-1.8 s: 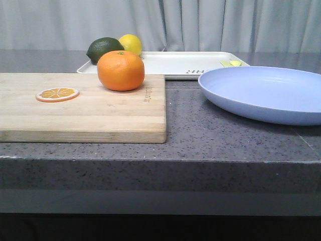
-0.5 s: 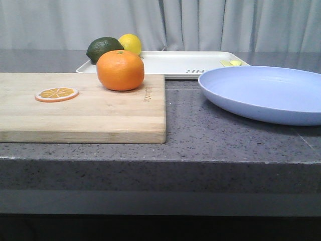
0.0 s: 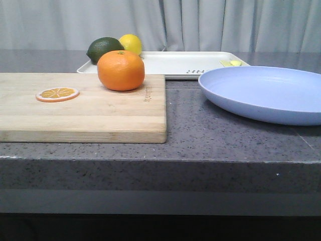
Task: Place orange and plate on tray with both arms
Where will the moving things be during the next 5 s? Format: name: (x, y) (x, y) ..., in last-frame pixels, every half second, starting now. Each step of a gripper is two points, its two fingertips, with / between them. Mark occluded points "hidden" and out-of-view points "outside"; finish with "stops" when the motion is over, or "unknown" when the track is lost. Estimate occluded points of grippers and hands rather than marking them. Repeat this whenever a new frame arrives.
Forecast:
whole orange: (121, 70) (121, 70) (121, 70) (121, 70) (121, 70) (121, 70) (124, 69) (187, 54) (253, 65) (270, 80) (271, 80)
robot's left gripper: outside outside outside outside/(40, 13) (96, 49)/(132, 54) (117, 80)/(149, 87) (118, 87)/(145, 93) (189, 48)/(221, 53) (254, 80)/(289, 89) (261, 88)/(303, 99) outside

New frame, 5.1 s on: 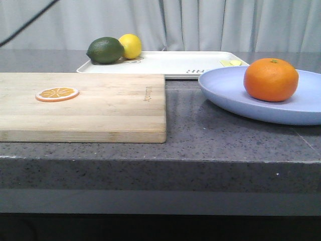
whole orange: (271, 80) (271, 80) (271, 80) (271, 80) (271, 80) (271, 80) (271, 80) (269, 79) (272, 76) (274, 76) (246, 46)
light blue plate: (273, 94) (273, 94) (273, 94) (273, 94) (273, 94) (273, 94) (273, 94) (272, 94) (274, 91) (270, 86) (248, 57)
robot's right gripper: outside outside outside outside outside outside outside outside outside outside (305, 79)/(308, 81)

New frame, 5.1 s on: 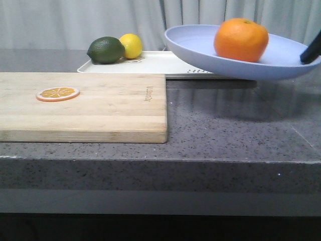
whole orange: (241, 41) (189, 24) (171, 48) (171, 49) (172, 51) stops
light blue plate: (244, 52) (190, 34) (173, 55) (173, 56) (175, 58) stops
robot's right gripper: (294, 67)/(296, 69) (232, 49)/(234, 51) (208, 66)/(210, 67) (208, 67)/(209, 68) (211, 67)/(213, 68) (206, 63)/(220, 71) (217, 8)/(235, 17) outside outside outside outside

